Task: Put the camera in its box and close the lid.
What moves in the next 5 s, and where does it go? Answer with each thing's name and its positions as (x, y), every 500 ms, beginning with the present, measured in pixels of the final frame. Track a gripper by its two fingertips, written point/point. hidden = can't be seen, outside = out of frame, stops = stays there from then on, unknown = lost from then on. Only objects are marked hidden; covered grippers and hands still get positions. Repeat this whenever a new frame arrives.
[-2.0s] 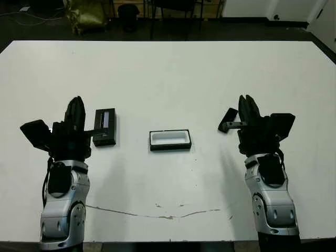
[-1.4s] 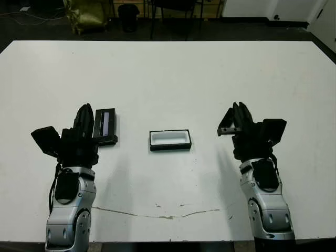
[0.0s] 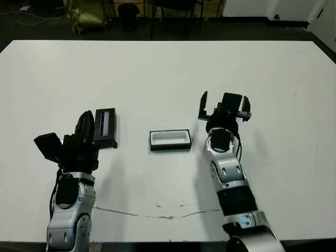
small black camera: hidden hidden hidden hidden hidden hidden (226, 121) (223, 118) (218, 115) (215, 101) (210, 99)
left gripper: (86, 112)/(90, 110) (87, 113)/(90, 111) (87, 114)/(91, 112) (88, 114)/(92, 113) (89, 114)/(93, 113) (90, 114)/(94, 113) (91, 114)/(96, 113) (91, 115)/(96, 114) (92, 116)/(96, 115) stops
right gripper: (207, 91)/(245, 96) (209, 96)/(246, 103) (210, 101)/(247, 109) (212, 107)/(247, 116) (216, 108)/(243, 117) (220, 110)/(238, 118) (224, 112)/(234, 119) (220, 109)/(235, 112) (214, 107)/(230, 110) (207, 96)/(223, 91) (200, 95)/(211, 87)

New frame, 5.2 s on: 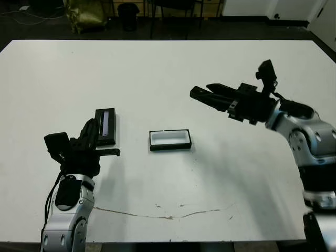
small black camera: (208, 98) (196, 101) (181, 113) (173, 122) (175, 131) (174, 135) (170, 137) stops
right gripper: (197, 95)/(206, 86) (186, 103)/(188, 90) (171, 115)/(172, 103) (165, 125)/(164, 113) (165, 133)/(165, 122) (164, 138)/(164, 127) (161, 140)/(160, 130) (159, 140)/(159, 130) (159, 140)/(160, 130) (162, 140)/(163, 119) (161, 121)/(168, 92)

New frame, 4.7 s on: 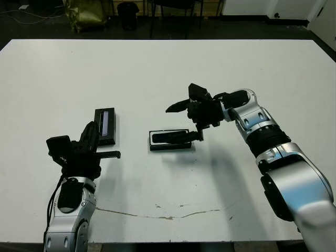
right gripper: (163, 140)/(165, 111) (165, 112)/(173, 87) (187, 102)/(193, 95) (184, 115)/(188, 111) (178, 118)/(182, 114) (177, 123)/(180, 118) (178, 129)/(181, 124) (178, 133)/(181, 128) (190, 112)/(195, 109) (209, 100)/(215, 97) (231, 108)/(237, 108)

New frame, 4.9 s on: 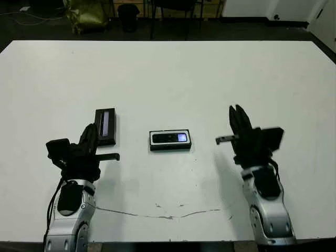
left gripper: (91, 124)/(95, 123) (86, 127)/(96, 125) (86, 123)/(118, 123) (86, 121)/(130, 121) (84, 122)/(127, 120) (84, 123)/(126, 122) (85, 123)/(125, 124) (85, 124)/(124, 125) (84, 125)/(123, 126) (84, 127)/(122, 128) (86, 124)/(118, 126)
right gripper: (231, 106)/(237, 104) (232, 120)/(237, 120) (227, 121)/(233, 121) (224, 122)/(229, 122) (221, 123)/(227, 123) (220, 126)/(225, 125) (220, 128)/(225, 128) (219, 129)/(224, 129) stops

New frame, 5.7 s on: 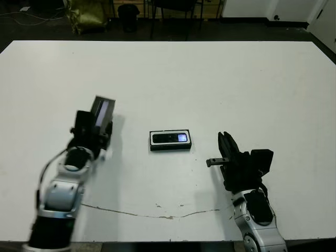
black box lid: (100, 117) (125, 107) (149, 98) (157, 110) (164, 120) (168, 123) (171, 127) (174, 129) (175, 131) (175, 134) (174, 135)
left gripper: (88, 119)/(111, 122) (112, 102)/(130, 118) (136, 85)/(149, 113) (145, 97)/(155, 124) (153, 108)/(160, 132) (158, 111)/(164, 135) (163, 114)/(168, 137) (166, 116)/(171, 139) (167, 118)/(172, 141) (167, 121)/(171, 143) (166, 123)/(169, 145)
right gripper: (219, 132)/(225, 131) (227, 130)/(232, 129) (234, 128)/(239, 128) (232, 128)/(237, 128) (231, 128)/(236, 128) (230, 129)/(235, 128) (229, 129)/(234, 129) stops

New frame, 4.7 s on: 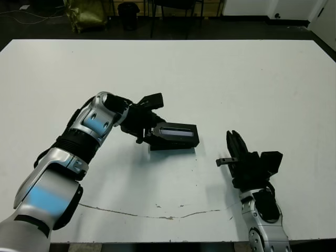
left gripper: (166, 122)/(170, 144) (165, 123)/(168, 145) (161, 124)/(165, 147) (159, 125)/(165, 149) (160, 126)/(165, 151) (164, 125)/(166, 153) (163, 127)/(162, 158) (152, 117)/(154, 151) (137, 83)/(157, 112) (144, 93)/(165, 108) (161, 111)/(170, 118)

